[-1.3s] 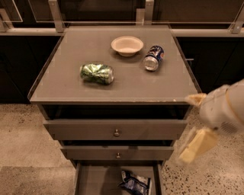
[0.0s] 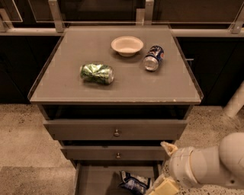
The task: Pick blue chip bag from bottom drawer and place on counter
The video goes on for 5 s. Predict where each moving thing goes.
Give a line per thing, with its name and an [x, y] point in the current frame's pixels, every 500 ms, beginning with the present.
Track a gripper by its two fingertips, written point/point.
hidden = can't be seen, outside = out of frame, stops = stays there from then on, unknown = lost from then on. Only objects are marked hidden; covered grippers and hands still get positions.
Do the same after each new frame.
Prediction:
robot gripper: [162, 143]/[146, 193] [150, 151]/[134, 193] [148, 152]/[127, 192] [148, 152]/[126, 187] [149, 153]/[126, 183] [150, 153]/[125, 179] [148, 154]/[124, 181] [142, 168]/[118, 191] [140, 173]/[116, 193] [140, 173]/[116, 193] [138, 172]/[114, 192]

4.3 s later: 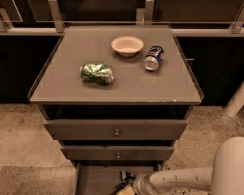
blue chip bag: [135, 184] [135, 184] [135, 184] [135, 184] [133, 184] [133, 184] [135, 184] [150, 181] [167, 182] [177, 178] [179, 177]
robot gripper: [141, 173]/[117, 193] [138, 172]/[115, 192] [137, 172]/[114, 191] [136, 173]/[115, 190] [130, 177]/[118, 187] [128, 179]/[121, 184] [130, 179]/[124, 184] [147, 176]/[141, 181] [166, 176]/[160, 183] [177, 168]/[170, 179] [180, 168]/[172, 179]

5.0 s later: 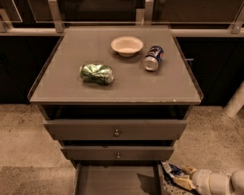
blue chip bag: [179, 177] [190, 171] [198, 162] [204, 151] [202, 126] [193, 104] [186, 92] [173, 77] [161, 62] [155, 68] [153, 75]
robot gripper: [180, 168]/[172, 179] [192, 162]/[185, 179] [201, 153]/[193, 173] [208, 142]/[198, 162] [206, 117]/[195, 138] [197, 94]/[186, 116] [189, 82]/[180, 104] [176, 66]/[168, 88] [163, 51]/[156, 73] [159, 56]/[151, 77] [156, 62]/[150, 83]

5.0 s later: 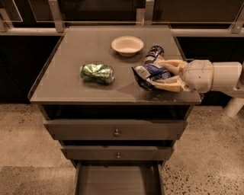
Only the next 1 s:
blue chip bag: [153, 75] [153, 81] [153, 87]
robot gripper: [156, 62]/[150, 83] [160, 56]/[154, 95] [164, 50]/[157, 106]

